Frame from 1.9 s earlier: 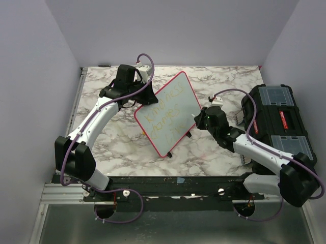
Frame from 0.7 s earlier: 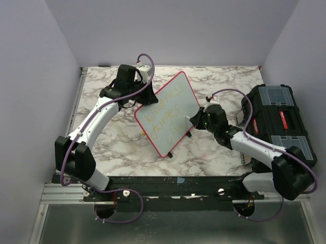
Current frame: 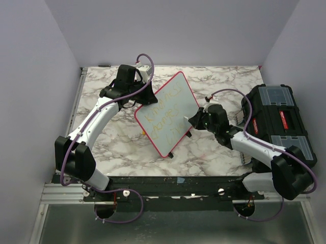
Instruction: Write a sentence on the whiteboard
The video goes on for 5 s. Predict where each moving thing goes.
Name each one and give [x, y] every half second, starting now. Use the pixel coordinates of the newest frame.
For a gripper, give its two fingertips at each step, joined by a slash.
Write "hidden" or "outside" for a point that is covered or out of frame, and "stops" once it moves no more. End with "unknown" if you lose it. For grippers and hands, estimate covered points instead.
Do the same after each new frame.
red-framed whiteboard: [169, 114] [169, 114] [169, 114] [169, 114] [169, 114] [169, 114] [169, 114] [168, 115] [164, 119] [163, 121] [163, 123]
white marker: [193, 121] [193, 125] [196, 125] [197, 126] [196, 128] [198, 125] [204, 118] [204, 119] [204, 121] stops
robot's left gripper: [156, 100]/[156, 100] [155, 100]/[156, 100] [155, 100]/[156, 100] [155, 100]/[156, 100] [155, 100]/[156, 100] [155, 100]/[156, 100] [155, 101]/[156, 101] [154, 102]/[155, 102] [150, 108]/[151, 108] [147, 114]/[148, 114] [145, 119]/[146, 119]
robot's right gripper: [189, 120]/[190, 120] [189, 124]/[190, 124] [192, 125]/[193, 125] [193, 125]/[194, 125] [193, 128]/[193, 128] [193, 127]/[194, 127] [202, 116]/[203, 116] [202, 118]/[203, 118] [202, 119]/[203, 119] stops

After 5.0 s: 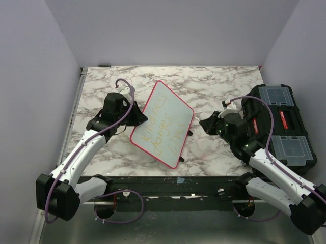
red-framed whiteboard: [162, 124] [174, 124] [187, 126] stops
white marker: [204, 123] [206, 121] [213, 120] [214, 120] [214, 120] [213, 120] [212, 121] [210, 121] stops
robot's left gripper: [146, 119]/[147, 119] [157, 119]/[158, 119] [170, 119]/[171, 119] [167, 124]/[171, 124] [161, 129]/[170, 132] [157, 125]/[168, 128] [133, 122]/[146, 122] [132, 133]/[142, 132] [140, 131]/[146, 131] [144, 130]/[145, 131] [144, 130]/[146, 130]
robot's right gripper: [201, 121]/[202, 121] [204, 120]/[205, 120] [211, 118]/[212, 118] [212, 118]/[213, 118] [212, 118]/[213, 118] [212, 118]/[213, 119] [211, 119]/[212, 119] [208, 118]/[209, 118] stops

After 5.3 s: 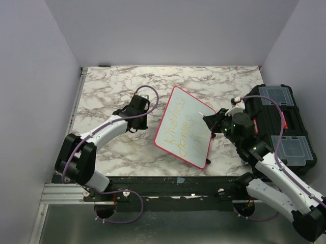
white marker: [207, 119] [200, 120] [193, 121] [188, 121] [186, 121] [183, 121] [172, 136] [164, 143] [162, 142] [160, 142] [159, 142]
yellow marker cap: hidden hidden [141, 123] [142, 123] [143, 129] [146, 143] stops
robot's left gripper: [144, 126]/[145, 126] [141, 124]/[142, 124] [136, 124]/[137, 124] [141, 127]/[142, 129] [141, 131]/[142, 132] [144, 144]/[145, 145] stops
robot's right gripper: [205, 117]/[206, 117] [199, 117]/[200, 117] [191, 120]/[192, 119] [187, 122]/[187, 121] [186, 121]/[186, 121] [183, 121]/[183, 121] [169, 141]/[169, 140] [166, 142]/[166, 142] [162, 142]/[163, 141] stops

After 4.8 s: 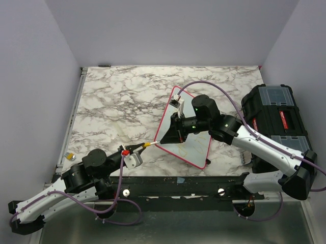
white marker: [159, 142] [157, 141] [156, 142] [155, 143] [153, 145] [152, 148] [150, 151] [146, 154] [136, 149] [139, 138] hidden
yellow marker cap: [147, 144] [146, 144] [145, 144] [145, 146] [144, 147] [143, 150] [141, 153] [139, 155] [137, 147] [146, 132] hidden
robot's left gripper: [145, 145]/[146, 146] [144, 145]/[145, 146] [144, 145]/[145, 146] [143, 146]/[144, 148] [142, 148]/[143, 150] [141, 151]/[142, 153] [140, 155]/[141, 157] [138, 155]/[138, 157] [134, 147]/[135, 148] [140, 138]/[141, 140] [143, 123]/[144, 124]
robot's right gripper: [161, 142]/[161, 141] [158, 141]/[158, 141] [155, 142]/[155, 141] [152, 144]/[153, 143] [151, 146]/[151, 145] [149, 150]/[149, 149] [147, 154]/[147, 153] [142, 155]/[142, 154] [136, 151]/[139, 143] [144, 131]/[159, 117] [161, 124]/[178, 115]

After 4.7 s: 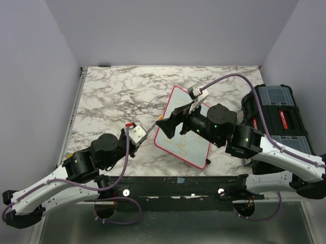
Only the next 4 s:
robot's left gripper: [145, 135]/[146, 136] [142, 120]/[143, 121] [149, 120]/[150, 121] [158, 124]/[159, 125] [158, 125]/[162, 126] [150, 120]/[163, 121] [140, 112]/[154, 115] [124, 116]/[141, 121] [124, 128]/[141, 134]
robot's right gripper: [157, 121]/[173, 110] [166, 123]/[184, 115] [174, 121]/[192, 115] [177, 122]/[195, 116] [177, 122]/[196, 116] [177, 123]/[196, 117] [180, 123]/[198, 116] [184, 130]/[201, 123] [192, 129]/[209, 124]

